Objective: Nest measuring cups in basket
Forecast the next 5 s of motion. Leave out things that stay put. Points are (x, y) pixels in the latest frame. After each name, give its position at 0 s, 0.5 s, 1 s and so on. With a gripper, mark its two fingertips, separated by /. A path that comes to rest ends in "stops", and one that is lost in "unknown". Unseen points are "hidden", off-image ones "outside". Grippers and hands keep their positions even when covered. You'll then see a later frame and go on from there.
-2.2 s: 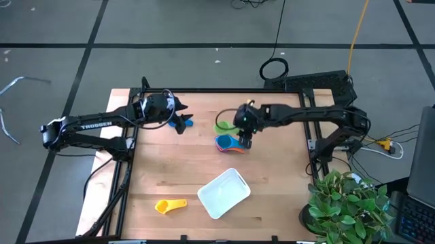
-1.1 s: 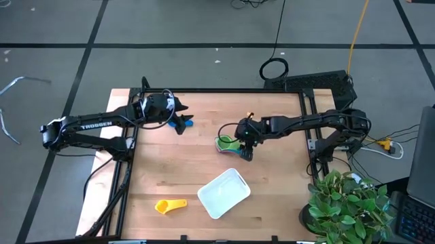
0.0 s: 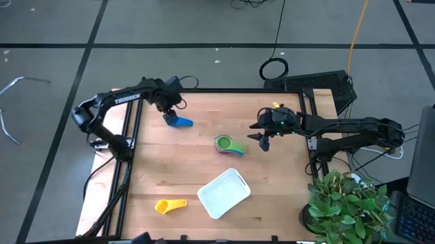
blue measuring cup: (179, 122) (179, 122) (176, 122) (181, 118) (199, 115) (204, 119) (204, 119) (205, 119) (205, 119) (211, 122) (218, 125)
robot's left gripper: (167, 109)/(171, 116) (168, 112)/(172, 119) (169, 117)/(169, 118) (173, 113)/(173, 113) (191, 112)/(191, 112) (196, 116)/(196, 116) (196, 116)/(196, 116) (196, 116)/(197, 116) (197, 117)/(197, 117) (196, 116)/(198, 119) (194, 106)/(196, 109)
robot's right gripper: (248, 135)/(250, 127) (248, 135)/(250, 127) (248, 135)/(250, 127) (247, 129)/(248, 121) (235, 118)/(237, 109) (219, 118)/(221, 105) (213, 125)/(213, 112) (213, 122)/(214, 113) (214, 121)/(214, 115) (216, 122)/(217, 117) (222, 124)/(222, 119)

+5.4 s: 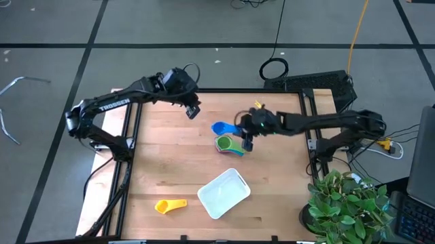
blue measuring cup: (224, 128) (225, 134) (226, 139) (227, 144) stops
yellow measuring cup: (169, 205) (169, 205) (169, 205) (169, 205) (169, 205) (169, 205) (169, 205) (169, 205) (171, 200) (180, 174) (194, 151)
robot's left gripper: (198, 100)/(200, 103) (201, 105)/(204, 108) (202, 105)/(204, 108) (202, 105)/(204, 108) (185, 127)/(186, 131) (169, 170)/(170, 175) (164, 191)/(166, 196) (159, 195)/(162, 204) (162, 200)/(162, 200) (169, 170)/(169, 171) (190, 141)/(190, 141)
robot's right gripper: (233, 133)/(235, 128) (236, 143)/(237, 138) (236, 145)/(237, 141) (234, 151)/(236, 143) (238, 143)/(241, 133) (246, 135)/(249, 124) (247, 132)/(250, 122) (247, 132)/(250, 122) (247, 132)/(250, 122) (248, 133)/(251, 123) (249, 130)/(252, 120)

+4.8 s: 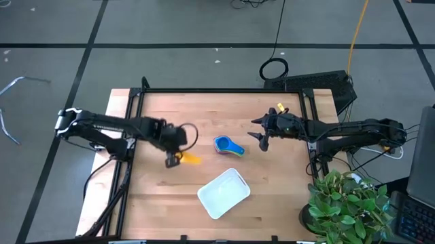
yellow measuring cup: (186, 158) (207, 141) (223, 141) (226, 145) stops
robot's left gripper: (180, 151)/(180, 152) (204, 133)/(204, 133) (220, 133)/(220, 133) (224, 139)/(224, 139) (222, 137)/(222, 138) (222, 135)/(222, 139) (218, 119)/(217, 126) (199, 122)/(199, 128) (195, 125)/(196, 131) stops
robot's right gripper: (248, 131)/(252, 121) (250, 126)/(254, 117) (251, 123)/(256, 113) (251, 122)/(256, 113) (251, 122)/(256, 113) (251, 123)/(255, 114) (245, 126)/(248, 116) (234, 147)/(234, 135) (233, 151)/(234, 136) (231, 152)/(234, 138) (231, 156)/(235, 142)

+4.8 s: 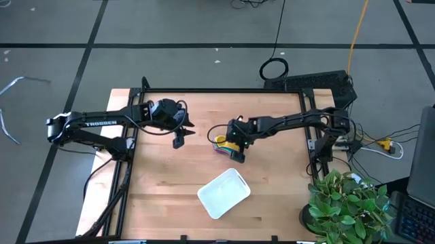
green measuring cup: (225, 145) (224, 145) (224, 145) (224, 145) (224, 145) (224, 145) (224, 146) (224, 146) (223, 146) (223, 148) (222, 154)
blue measuring cup: (225, 144) (225, 144) (225, 144) (225, 144) (225, 144) (225, 145) (225, 145) (224, 145) (224, 145) (223, 147) (223, 153)
yellow measuring cup: (226, 143) (226, 143) (226, 143) (226, 143) (226, 143) (226, 143) (226, 143) (226, 143) (225, 144) (225, 146) (225, 152)
teal measuring cup: (225, 146) (224, 146) (224, 146) (224, 146) (224, 146) (224, 147) (223, 147) (223, 147) (223, 147) (222, 149) (222, 155)
pink measuring cup: (224, 146) (224, 147) (224, 147) (224, 148) (224, 148) (223, 148) (223, 148) (222, 148) (222, 148) (221, 150) (221, 156)
robot's right gripper: (230, 157)/(233, 143) (235, 151)/(239, 137) (238, 148)/(238, 132) (234, 150)/(232, 134) (234, 150)/(232, 135) (235, 149)/(233, 139) stops

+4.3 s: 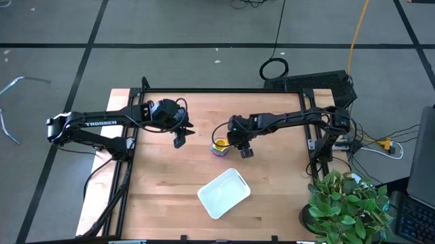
green measuring cup: (223, 146) (222, 151) (222, 157) (221, 165) (221, 176) (220, 186) (221, 191) stops
blue measuring cup: (224, 145) (223, 151) (223, 157) (222, 164) (222, 175) (221, 186) (221, 190) stops
yellow measuring cup: (225, 144) (225, 149) (225, 155) (225, 163) (224, 174) (223, 184) (222, 189) stops
teal measuring cup: (222, 147) (222, 153) (221, 159) (221, 166) (220, 177) (220, 188) (220, 192) stops
pink measuring cup: (222, 148) (221, 154) (221, 159) (220, 167) (220, 178) (219, 188) (219, 192) stops
robot's left gripper: (194, 127)/(195, 132) (194, 125)/(195, 131) (193, 120)/(194, 126) (188, 112)/(190, 117) (185, 113)/(187, 118) (187, 117)/(189, 122) (188, 118)/(190, 123) (188, 119)/(190, 124) (180, 112)/(180, 113) (180, 129)/(180, 129) (164, 131)/(164, 131)
robot's right gripper: (234, 146)/(232, 141) (233, 146)/(232, 141) (234, 148)/(233, 143) (234, 166)/(232, 160) (234, 181)/(231, 175) (231, 188)/(228, 182) (232, 190)/(228, 181) (232, 175)/(227, 163) (275, 109)/(275, 109) (290, 114)/(290, 114) (290, 118)/(290, 118)

